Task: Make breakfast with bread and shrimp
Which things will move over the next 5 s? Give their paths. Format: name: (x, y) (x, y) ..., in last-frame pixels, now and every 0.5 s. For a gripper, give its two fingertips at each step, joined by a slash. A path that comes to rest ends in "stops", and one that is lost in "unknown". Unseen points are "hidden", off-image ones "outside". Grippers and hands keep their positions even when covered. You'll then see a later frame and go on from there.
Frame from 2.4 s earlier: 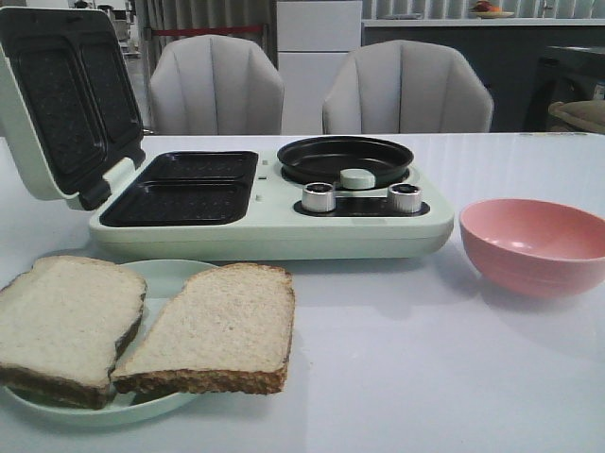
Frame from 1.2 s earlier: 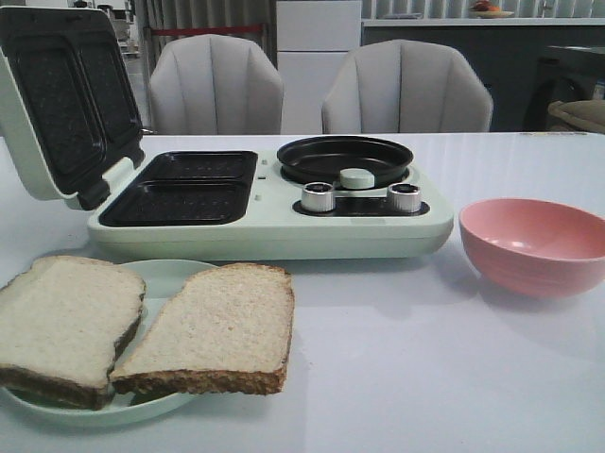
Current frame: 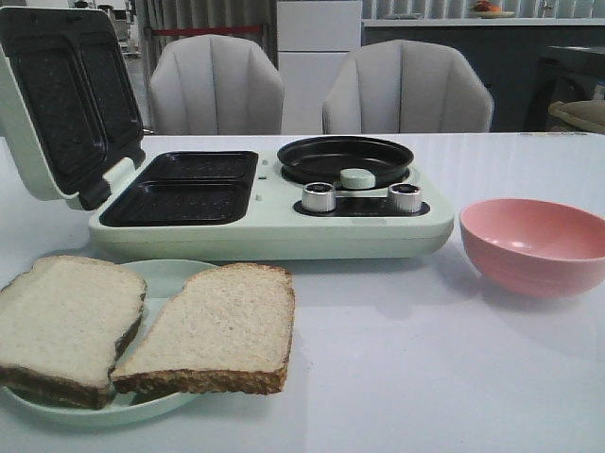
bread slice: (64, 328) (64, 328) (64, 328) (64, 328) (64, 328) (64, 328) (67, 296) (70, 254) (116, 160) (191, 29) (186, 89)
robot's left gripper: outside outside outside outside outside outside outside outside (75, 28)/(70, 61) outside (156, 50)/(158, 69)

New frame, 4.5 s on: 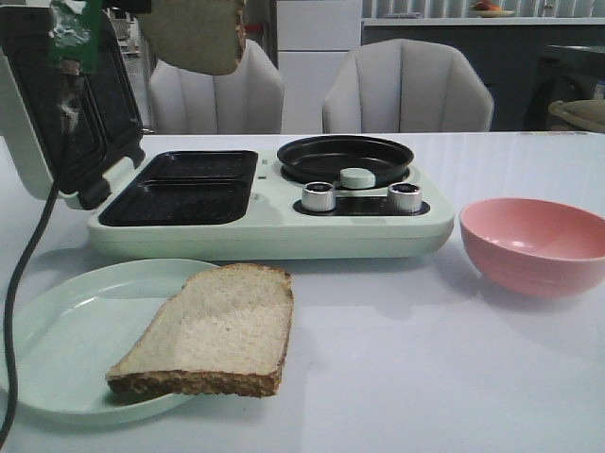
bread slice: (192, 28) (185, 89) (192, 126) (201, 150) (207, 160) stops
robot's left gripper: outside (156, 50)/(159, 70) (174, 115)/(177, 132) (173, 159)/(175, 176) (169, 136)/(177, 182) (138, 101)/(163, 145) outside outside outside stops

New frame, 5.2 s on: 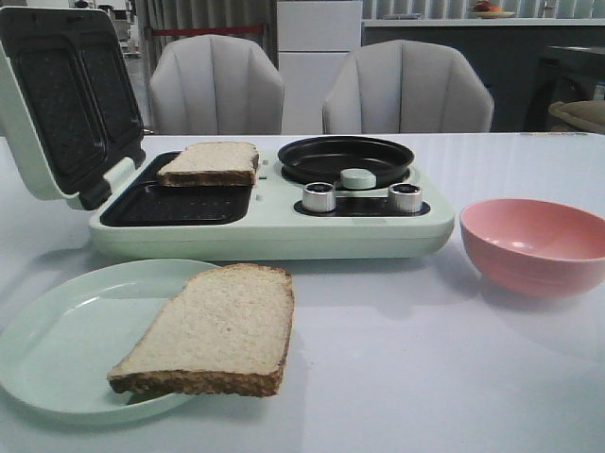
bread slice: (213, 331) (213, 331) (213, 331) (213, 331) (210, 319) (195, 246) (179, 173) (173, 163) (174, 182) (174, 191) (174, 191)
robot's right gripper: outside (523, 173)/(603, 206) (384, 259)/(451, 294) (279, 270)/(328, 316) (259, 287)/(294, 323) (255, 252)/(273, 272) (220, 90)/(236, 111) (212, 127)/(227, 143) (220, 102)/(256, 134) outside/(335, 2) outside

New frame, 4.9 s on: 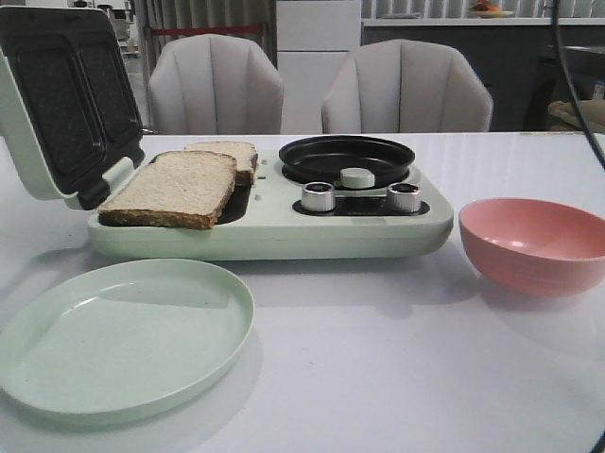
mint green sandwich maker lid: (68, 104) (68, 104) (68, 104) (68, 104) (68, 104) (68, 104) (68, 104) (69, 104) (95, 111) (170, 155) (181, 159)
robot's left gripper: outside outside outside outside outside outside outside outside/(3, 8) (54, 16)/outside (206, 152)/(215, 144) (179, 123)/(189, 118)

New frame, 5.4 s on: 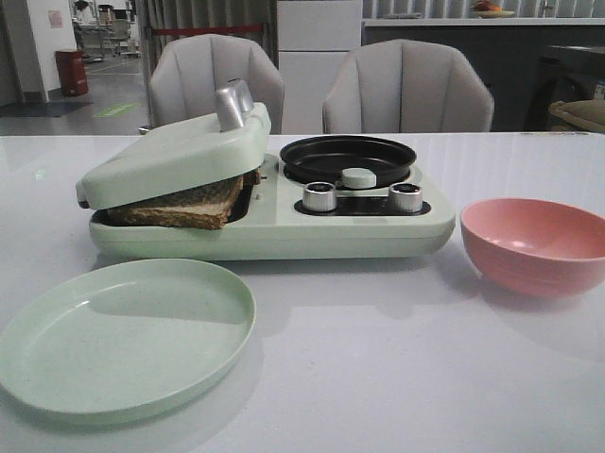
pink bowl: (536, 246) (536, 246) (536, 246) (536, 246) (536, 246) (536, 246) (535, 245) (529, 225) (512, 147) (420, 65) (352, 70)
shrimp: hidden hidden hidden hidden hidden hidden hidden hidden hidden (399, 88) (344, 106)
shrimp: hidden hidden hidden hidden hidden hidden hidden hidden hidden (412, 88) (351, 101)
robot's right gripper: outside outside outside outside outside outside (555, 218)/outside (561, 248)/(584, 252) (545, 153)/(563, 156) (450, 59)/(466, 60) (383, 46)/(398, 39)

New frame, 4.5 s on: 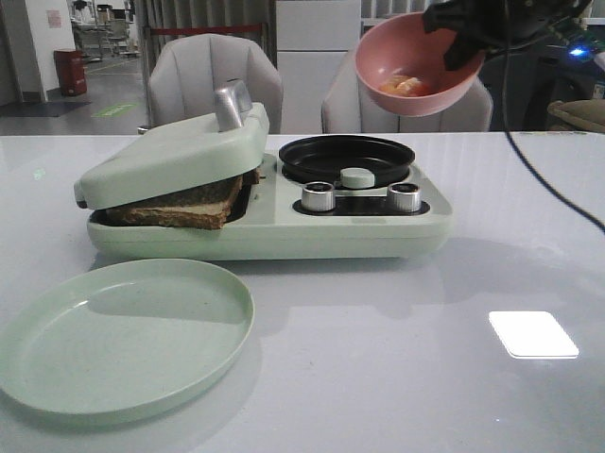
pink bowl: (419, 64) (351, 70) (341, 45) (376, 38) (379, 38) (489, 90) (533, 192) (546, 232) (554, 244) stops
shrimp: (399, 88) (344, 106) (348, 121) (326, 158) (320, 167) stops
shrimp: (412, 88) (350, 102) (345, 90) (350, 156) (352, 172) stops
robot's right gripper: (450, 60)/(465, 60) (383, 46)/(398, 39) outside (415, 0)/outside (406, 26)/(423, 27) (536, 83)/(554, 85) (562, 208)/(581, 210) (580, 242)/outside outside outside outside

